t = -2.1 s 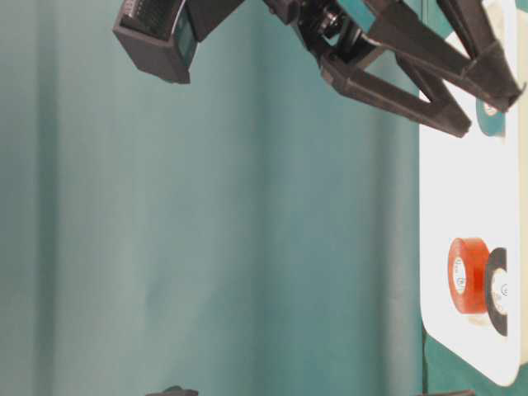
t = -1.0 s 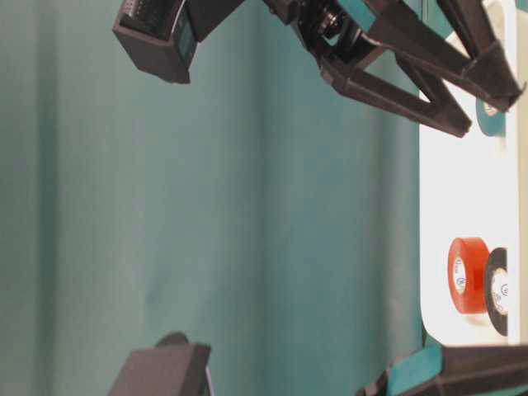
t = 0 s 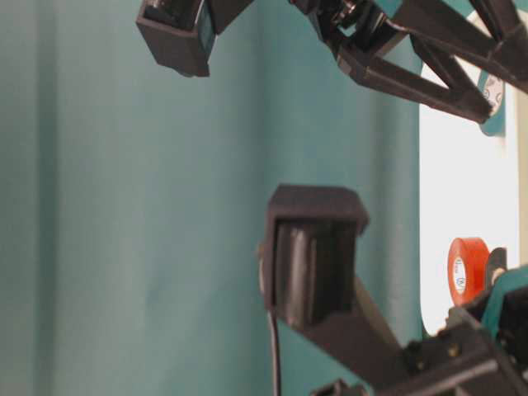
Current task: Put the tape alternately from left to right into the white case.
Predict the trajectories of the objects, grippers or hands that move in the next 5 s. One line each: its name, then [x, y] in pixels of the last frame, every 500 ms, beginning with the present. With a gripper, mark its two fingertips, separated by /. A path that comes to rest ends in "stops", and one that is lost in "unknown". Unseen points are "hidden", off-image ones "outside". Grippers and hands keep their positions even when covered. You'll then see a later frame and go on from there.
yellow tape roll: hidden hidden hidden hidden hidden [525, 275] [505, 254] [471, 220] [473, 205] [484, 195] [495, 185]
left gripper: [526, 289]/[526, 334] [526, 286]/[526, 320] [526, 280]/[526, 300] [526, 272]/[526, 283] [523, 264]/[526, 274] [509, 254]/[526, 267] [482, 235]/[505, 245] [445, 211]/[466, 212] [448, 204]/[468, 203] [461, 201]/[481, 200] [473, 198]/[493, 197]
right gripper: [488, 117]/[526, 87] [495, 112]/[526, 80] [501, 106]/[526, 74] [503, 104]/[526, 71] stops

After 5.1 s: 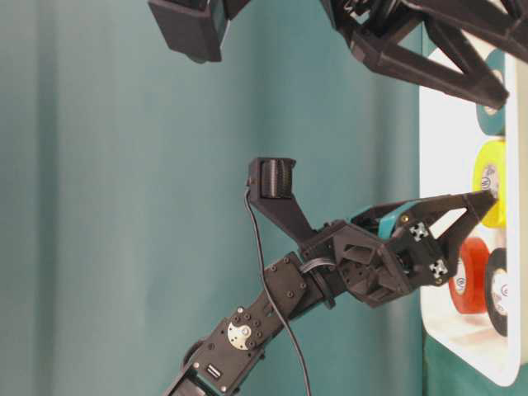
left gripper: [476, 197]/[496, 196] [441, 222]/[475, 228] [451, 263]/[499, 282] [494, 321]/[525, 358] [510, 345]/[526, 390] [510, 343]/[526, 388] [510, 342]/[526, 387] [513, 344]/[526, 389] [516, 346]/[526, 393] [518, 349]/[526, 394] [521, 352]/[526, 394]
right gripper: [505, 103]/[526, 70] [505, 103]/[526, 70] [504, 104]/[526, 71] [503, 105]/[526, 72] [509, 82]/[526, 54] [520, 44]/[526, 25] [526, 12]/[526, 0] outside outside outside outside

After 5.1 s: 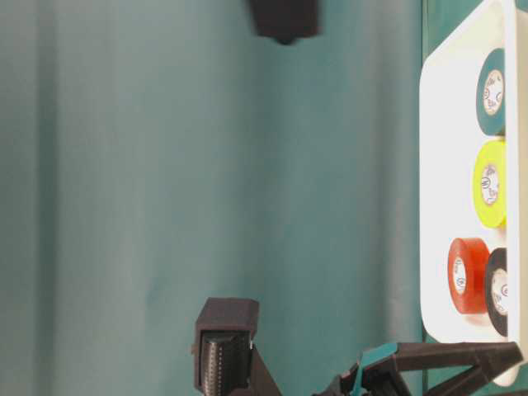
blue tape roll: hidden hidden [483, 68] [431, 85] [418, 101] [428, 107] [438, 111] [450, 111] [461, 111] [468, 111] [468, 111]
left gripper: [521, 353]/[526, 394] [522, 353]/[526, 394] [523, 355]/[526, 394] [524, 354]/[526, 394] [526, 355]/[526, 394] [526, 357]/[526, 394] [526, 359]/[526, 394] [526, 362]/[526, 394] stops
right gripper: outside [514, 21]/[517, 13] [445, 83]/[467, 73] [408, 90]/[423, 88] [402, 103]/[414, 101] [412, 108]/[424, 106] [421, 113]/[431, 110] [421, 115]/[430, 110] [421, 117]/[430, 111] [402, 111]/[420, 107] [424, 81]/[451, 60]

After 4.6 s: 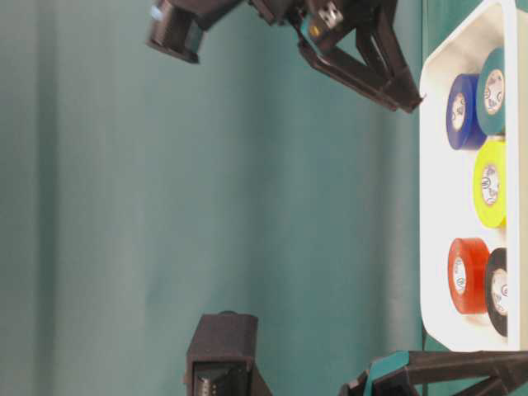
white tape roll: hidden hidden hidden hidden hidden hidden hidden hidden hidden [446, 269] [413, 231]
left gripper: [526, 364]/[526, 394] [526, 365]/[526, 394] [526, 384]/[526, 394] [526, 375]/[526, 394] [526, 359]/[526, 394] [526, 363]/[526, 379] [526, 363]/[526, 376] [523, 354]/[526, 366] [482, 315]/[509, 326] [440, 274]/[485, 282] [408, 234]/[444, 236]
right gripper: [395, 108]/[417, 106] [430, 76]/[457, 51] [434, 73]/[462, 47] [434, 73]/[462, 47] [434, 73]/[462, 47] [434, 73]/[462, 47] [435, 73]/[464, 45] [436, 73]/[465, 44] stops

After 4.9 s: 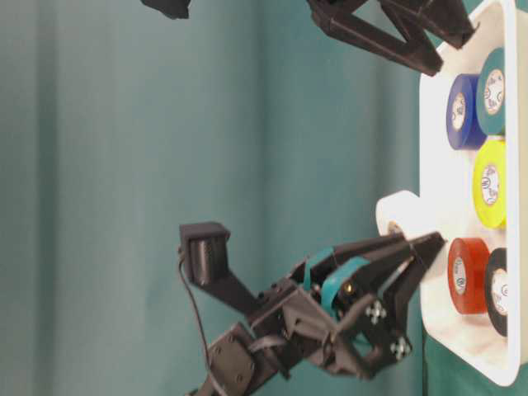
white tape roll: [411, 233] [422, 222] [433, 210] [443, 200] [453, 196] [463, 193] stops
left gripper: [406, 237]/[443, 238] [414, 223]/[447, 225] [421, 210]/[451, 212] [427, 202]/[456, 206] [426, 217]/[463, 226] [425, 233]/[471, 246] [444, 254]/[487, 277] [474, 279]/[508, 315] [501, 304]/[526, 352] [458, 336]/[501, 381] [432, 363]/[483, 394]
right gripper: [438, 71]/[467, 42] [442, 71]/[471, 41] [446, 70]/[476, 41] [449, 70]/[479, 40] [449, 70]/[479, 40] [449, 70]/[479, 40] [450, 70]/[481, 40] [452, 70]/[483, 40] [453, 70]/[485, 39] [432, 65]/[460, 35] [409, 52]/[434, 24]

